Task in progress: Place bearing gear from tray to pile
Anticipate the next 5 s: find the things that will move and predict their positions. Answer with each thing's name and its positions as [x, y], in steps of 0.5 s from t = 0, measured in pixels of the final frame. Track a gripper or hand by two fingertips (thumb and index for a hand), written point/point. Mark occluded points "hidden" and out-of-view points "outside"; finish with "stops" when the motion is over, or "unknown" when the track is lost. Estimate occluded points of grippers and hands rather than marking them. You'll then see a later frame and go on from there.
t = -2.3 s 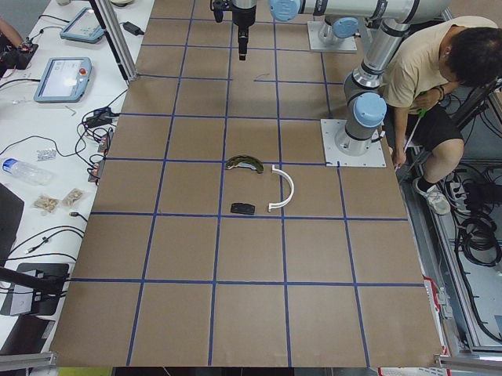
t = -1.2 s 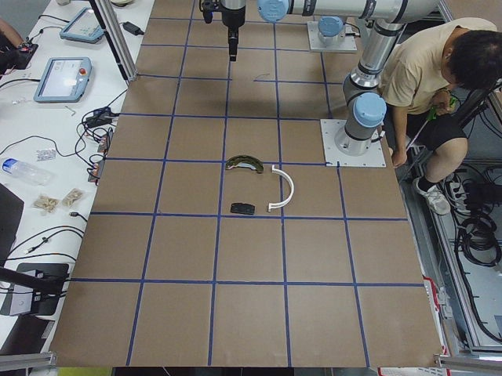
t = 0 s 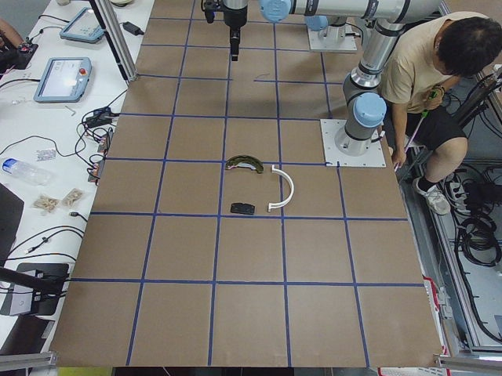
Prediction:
hand on the left: [402, 161]/[396, 168] [435, 156]/[430, 163] [448, 137]/[443, 144] [450, 111]/[446, 117] [453, 84]/[449, 91] [451, 78]/[448, 84] [448, 81]/[445, 88] [452, 83]/[448, 91] [451, 85]/[447, 92] [450, 86]/[447, 93] [448, 89]/[446, 96]
hand on the right: [430, 100]/[425, 109] [419, 96]/[414, 104] [431, 81]/[428, 87] [456, 61]/[456, 62] [481, 41]/[485, 37] [486, 37]/[491, 32] [480, 41]/[486, 37] [485, 43]/[493, 38] [485, 44]/[491, 40] [485, 46]/[489, 42] [479, 47]/[484, 42]
robot's right gripper: outside outside outside outside outside outside outside outside [212, 5]/[211, 3] [227, 47]/[226, 44] [244, 81]/[244, 78]

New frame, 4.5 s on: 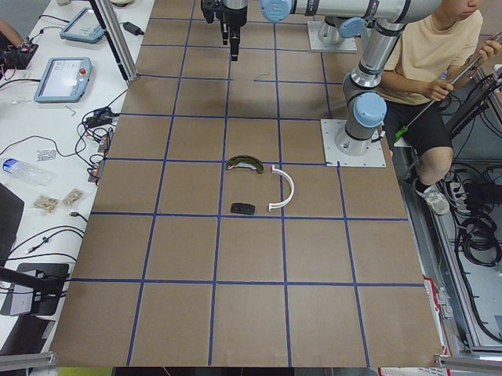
hand on the left: [450, 86]/[447, 93] [449, 88]/[446, 96] [447, 91]/[445, 98] [445, 94]/[443, 102] [441, 99]/[439, 107] [439, 99]/[438, 107] [437, 98]/[438, 107] [438, 98]/[438, 107] [439, 99]/[438, 107] stops
hand on the right: [485, 46]/[489, 42] [479, 47]/[485, 42] [473, 47]/[480, 43] [468, 50]/[475, 46] [465, 58]/[472, 54] [463, 59]/[469, 56] [461, 61]/[467, 58] [459, 59]/[465, 56] [458, 57]/[463, 53] [457, 55]/[462, 50] [458, 54]/[463, 49]
robot's left gripper: [235, 61]/[235, 45] [235, 62]/[235, 45] [235, 61]/[235, 45] [234, 63]/[234, 47] [227, 70]/[228, 55] [235, 86]/[234, 72] [244, 98]/[243, 84] [246, 100]/[245, 88] [247, 96]/[247, 91] [243, 93]/[243, 89] [235, 98]/[236, 94]
robot's right gripper: [226, 45]/[226, 42] [244, 80]/[243, 77] [247, 90]/[246, 86] [235, 70]/[233, 59] [225, 25]/[224, 15] outside outside outside outside stops

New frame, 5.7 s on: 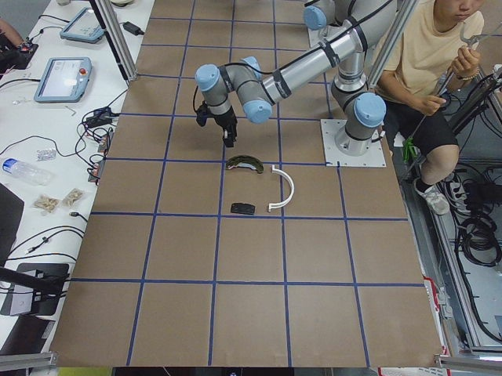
small black bearing gear: [230, 145] [237, 159] [244, 173] [249, 183] stops
hand on the left: [443, 100]/[438, 107] [444, 100]/[438, 107] [444, 100]/[439, 107] [446, 100]/[441, 107] [451, 102]/[446, 109] [453, 106]/[448, 112] [431, 118]/[428, 126] [415, 125]/[412, 135] [418, 113]/[414, 121] [421, 101]/[416, 108] [421, 98]/[416, 106]
hand on the right: [460, 52]/[464, 47] [462, 52]/[467, 46] [464, 51]/[470, 45] [461, 59]/[466, 55] [446, 90]/[445, 93] [432, 117]/[426, 127] [426, 116]/[420, 126] [420, 115]/[414, 125] [417, 114]/[411, 124] [415, 113]/[409, 122] [413, 112]/[407, 121]
robot's left gripper: [235, 145]/[236, 140] [237, 176]/[238, 171] [239, 181]/[241, 174] [236, 184]/[241, 166] [228, 162]/[233, 144] [221, 128]/[224, 111] [223, 112]/[224, 96] [226, 98]/[226, 84] [235, 93]/[234, 81] [239, 94]/[239, 82] [237, 92]/[237, 88]
robot's right gripper: outside outside [224, 1]/outside [232, 36]/[233, 33] [237, 67]/[238, 64] [239, 87]/[240, 83] [232, 79]/[235, 71] [226, 42]/[228, 31] [228, 6]/outside outside outside

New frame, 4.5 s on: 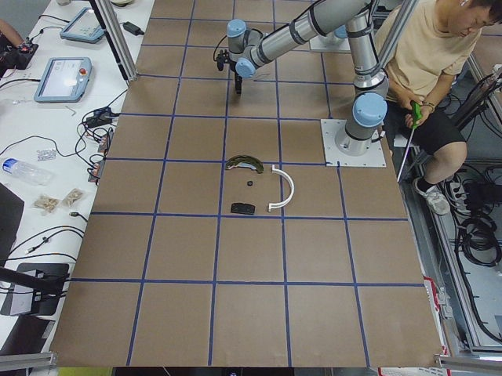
small black bearing gear: hidden hidden hidden hidden [227, 150] [231, 162] [235, 175] [238, 185] stops
robot's left gripper: [239, 94]/[239, 82] [237, 92]/[237, 87] [229, 91]/[229, 87] [227, 112]/[228, 108] [233, 158]/[234, 153] [235, 182]/[237, 176] [237, 189]/[239, 179] [227, 174]/[233, 156] [226, 111]/[228, 94] [229, 66]/[231, 50] [236, 59]/[238, 44]

